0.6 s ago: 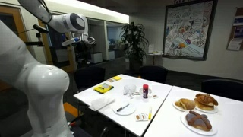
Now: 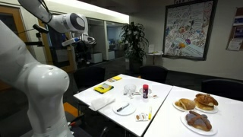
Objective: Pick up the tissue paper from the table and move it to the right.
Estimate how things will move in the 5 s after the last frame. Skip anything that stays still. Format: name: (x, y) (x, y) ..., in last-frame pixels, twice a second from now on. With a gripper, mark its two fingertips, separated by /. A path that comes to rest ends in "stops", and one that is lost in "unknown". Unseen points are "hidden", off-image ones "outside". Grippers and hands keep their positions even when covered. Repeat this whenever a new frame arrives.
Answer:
black robot gripper: (86, 68)/(79, 67) (86, 68)/(79, 66) (88, 67)/(80, 66) (97, 68)/(90, 67) (104, 73)/(96, 71) (110, 81)/(104, 78) (113, 86)/(108, 82) (113, 87)/(107, 83) (112, 88)/(107, 84) (109, 93)/(103, 88) (108, 95)/(101, 91)

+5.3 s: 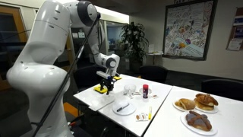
white tissue paper: (102, 103) (102, 103) (102, 103) (102, 103) (102, 102) (102, 98) (105, 89) (111, 84) (119, 87) (125, 95) (132, 103)
black robot gripper: (107, 94)/(101, 91) (110, 98)/(103, 94) (112, 99)/(104, 96) (113, 99)/(106, 97) (112, 100)/(108, 99) (111, 98)/(110, 98) (114, 89)/(113, 89) (121, 83)/(120, 83) (130, 87)/(128, 87) (139, 95)/(137, 95) (146, 103)/(145, 102)

